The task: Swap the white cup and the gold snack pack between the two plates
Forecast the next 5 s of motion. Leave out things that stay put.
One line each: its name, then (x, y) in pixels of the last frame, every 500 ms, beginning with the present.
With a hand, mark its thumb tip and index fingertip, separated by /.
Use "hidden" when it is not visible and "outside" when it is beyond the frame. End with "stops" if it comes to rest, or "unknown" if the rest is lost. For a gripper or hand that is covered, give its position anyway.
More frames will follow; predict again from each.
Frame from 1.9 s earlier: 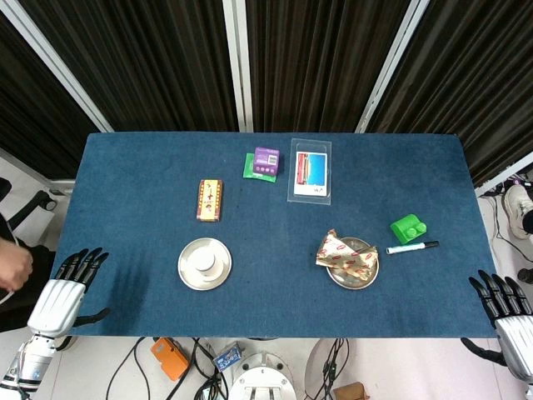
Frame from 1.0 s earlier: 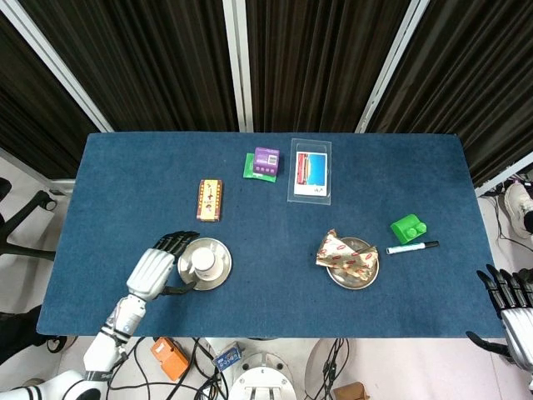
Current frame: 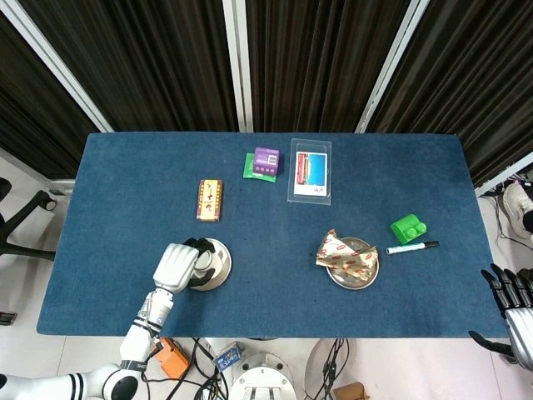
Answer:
white cup: (206, 262) (244, 244) (268, 234) stops
gold snack pack: (346, 257) (346, 257) (346, 257) (346, 257) (346, 257) (345, 256) (343, 253) (306, 277) (278, 287) stops
left robot hand: (213, 270)/(214, 249) (252, 253)/(253, 233) (277, 246)/(280, 223) (277, 259)/(289, 214) (214, 270)/(224, 219) (169, 275)/(175, 224) (163, 274)/(164, 221) (152, 271)/(150, 219) (146, 271)/(145, 218) (143, 271)/(141, 218) (140, 268)/(138, 215)
right robot hand: (469, 332)/(481, 270) (471, 331)/(485, 269) (471, 328)/(484, 266) (458, 323)/(466, 262) (404, 294)/(397, 238) (359, 279)/(350, 240) (357, 271)/(351, 242) (325, 293)/(311, 264) (298, 301)/(273, 267) (301, 278)/(277, 228) (290, 256)/(266, 206)

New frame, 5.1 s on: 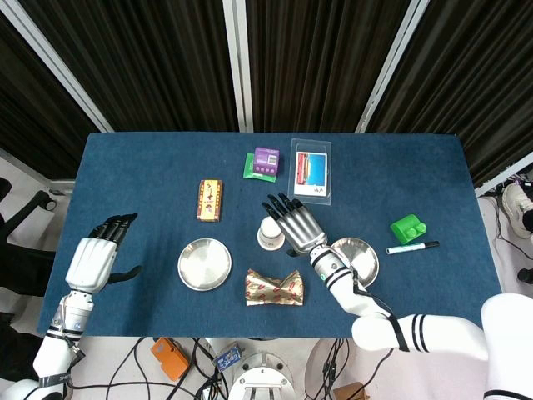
white cup: (271, 233) (272, 237) (282, 230) (323, 240) (358, 259) stops
gold snack pack: (274, 288) (274, 288) (274, 288) (274, 288) (274, 288) (274, 288) (274, 288) (282, 288) (280, 290) (245, 270) (213, 260)
left robot hand: (140, 267)/(137, 214) (139, 265)/(136, 212) (136, 267)/(132, 213) (138, 272)/(137, 219) (144, 277)/(145, 225) (155, 296)/(160, 240) (222, 328)/(242, 274) (258, 317)/(278, 272) (270, 306)/(280, 275) (234, 284)/(243, 259) (203, 278)/(215, 244)
right robot hand: (287, 252)/(262, 203) (281, 247)/(267, 217) (292, 240)/(279, 210) (332, 252)/(322, 220) (367, 270)/(357, 239) (374, 280)/(356, 226) (436, 303)/(436, 243) (450, 307)/(454, 246) (454, 308)/(459, 246) (450, 311)/(454, 249) (450, 315)/(453, 252)

